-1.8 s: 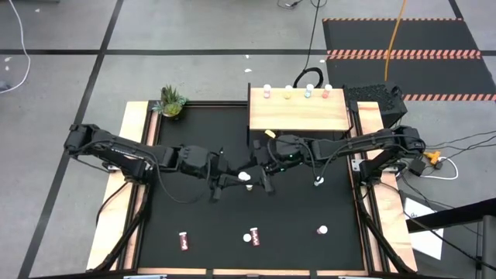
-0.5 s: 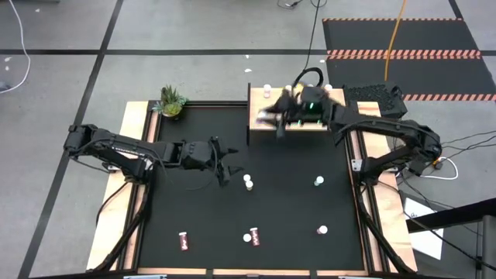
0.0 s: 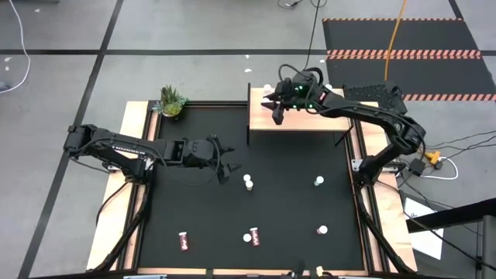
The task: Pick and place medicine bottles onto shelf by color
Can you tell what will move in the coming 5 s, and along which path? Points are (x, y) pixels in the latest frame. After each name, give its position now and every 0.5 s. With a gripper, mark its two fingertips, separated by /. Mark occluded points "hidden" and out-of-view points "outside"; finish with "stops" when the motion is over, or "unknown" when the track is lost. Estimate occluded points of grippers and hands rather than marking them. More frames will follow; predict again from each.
yellow medicine bottle: (249, 185) (249, 185) (249, 185) (249, 185) (249, 185) (249, 185) (249, 185) (249, 185) (249, 185) (250, 185) (260, 169)
left gripper: (241, 166)/(235, 150) (243, 164)/(237, 149) (242, 162)/(235, 148) (225, 167)/(219, 156) (202, 189)/(196, 181) (196, 210)/(190, 202) (208, 204)/(198, 192) (208, 206)/(198, 194) (208, 207)/(198, 195) (208, 207)/(198, 195) (209, 203)/(199, 191)
right gripper: (261, 105)/(263, 97) (262, 103)/(264, 96) (262, 103)/(265, 95) (265, 102)/(270, 93) (278, 107)/(284, 97) (289, 131)/(296, 121) (258, 188)/(260, 172) (249, 192)/(256, 177) (246, 192)/(255, 180) (247, 191)/(254, 182) (258, 174)/(264, 168)

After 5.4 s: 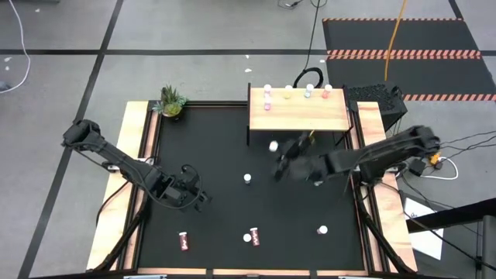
yellow medicine bottle: (274, 148) (282, 122) (289, 102) stops
left gripper: (212, 198)/(201, 187) (215, 195)/(204, 184) (217, 192)/(206, 182) (217, 192)/(206, 182) (217, 191)/(206, 181) (213, 194)/(203, 184) (207, 197)/(199, 187) (210, 200)/(203, 188) (225, 204)/(219, 188) (228, 203)/(222, 187) (229, 201)/(222, 186)
right gripper: (272, 153)/(277, 147) (279, 125)/(286, 119) (285, 101)/(293, 96) (284, 101)/(291, 95) (282, 101)/(290, 93) (278, 127)/(282, 117) (273, 159)/(273, 147) (264, 180)/(262, 167) (249, 184)/(248, 171) stops

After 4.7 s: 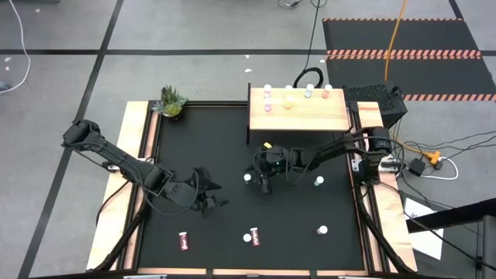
blue medicine bottle: (247, 179) (247, 177) (246, 177) (263, 149) (308, 98) stops
left gripper: (229, 201)/(222, 187) (229, 200)/(222, 185) (229, 200)/(222, 185) (229, 198)/(222, 183) (231, 189)/(223, 175) (231, 190)/(222, 177) (232, 188)/(223, 174) (232, 188)/(223, 174) (229, 194)/(219, 184) (203, 224)/(197, 215) (190, 242)/(183, 233)
right gripper: (247, 183)/(245, 170) (247, 181)/(247, 173) (246, 181)/(246, 172) (264, 153)/(266, 144) (305, 98)/(312, 92) (306, 100)/(312, 94) (305, 102)/(312, 95) (305, 102)/(312, 95) (312, 95)/(319, 88) (313, 114)/(318, 106) (317, 117)/(322, 110)

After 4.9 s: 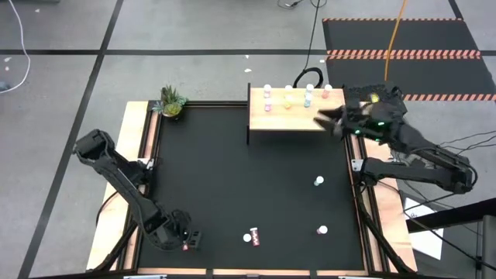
red medicine bottle: (184, 241) (184, 241) (185, 240) (187, 238) (203, 235) (211, 234) hidden (219, 237) (223, 237) (228, 236) (228, 236)
left gripper: (191, 242)/(184, 232) (188, 244)/(181, 236) (191, 243)/(183, 235) (195, 241)/(186, 233) (204, 234)/(195, 226) (210, 234)/(202, 225) (212, 236)/(204, 228) (215, 237)/(207, 230) (219, 238)/(210, 231) (220, 236)/(214, 231) (221, 236)/(222, 232)
right gripper: (314, 119)/(319, 111) (328, 112)/(334, 105) (321, 114)/(327, 108) (314, 117)/(319, 110) (295, 136)/(296, 129) (286, 148)/(286, 141) (287, 151)/(286, 144) (288, 152)/(286, 144) (289, 152)/(288, 144) stops

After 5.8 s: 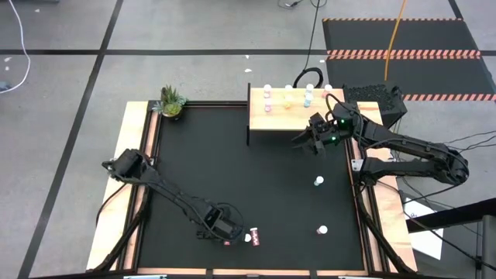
red medicine bottle: (228, 236) hidden hidden (236, 199) (255, 172) (264, 149) (264, 148) (272, 142) (305, 118) (327, 103) (327, 103)
left gripper: (222, 236)/(234, 234) (223, 236)/(233, 234) (225, 233)/(232, 230) (235, 204)/(234, 197) (254, 177)/(251, 172) (262, 155)/(260, 148) (263, 154)/(260, 146) (260, 152)/(257, 141) (246, 142)/(241, 128) (236, 135)/(231, 121) (233, 137)/(229, 122)
right gripper: (292, 148)/(291, 140) (293, 146)/(292, 138) (292, 143)/(292, 136) (288, 144)/(288, 136) (270, 166)/(265, 153) (263, 156)/(263, 140) (265, 152)/(266, 139) (271, 145)/(273, 136) (302, 119)/(308, 112) (324, 103)/(331, 97) (324, 102)/(332, 97)

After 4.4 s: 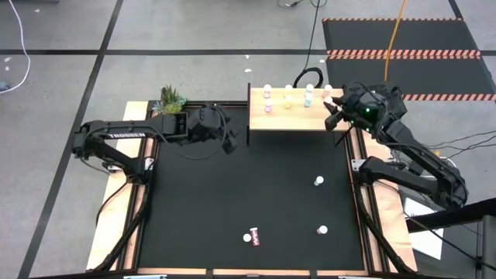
left gripper: (236, 135)/(231, 120) (234, 138)/(229, 122) (231, 134)/(227, 119) (231, 146)/(227, 131) (231, 157)/(226, 143) (228, 193)/(224, 180) (224, 212)/(220, 199) (217, 206)/(213, 194) (216, 204)/(211, 191) (220, 198)/(217, 184) (222, 194)/(218, 181)
right gripper: (323, 103)/(331, 97) (325, 102)/(332, 98) (322, 100)/(331, 95) (325, 99)/(333, 94) (329, 98)/(336, 92) (325, 118)/(327, 109) (317, 143)/(318, 132) (304, 176)/(306, 165) (318, 194)/(320, 181) (319, 191)/(322, 175) (315, 189)/(318, 175)

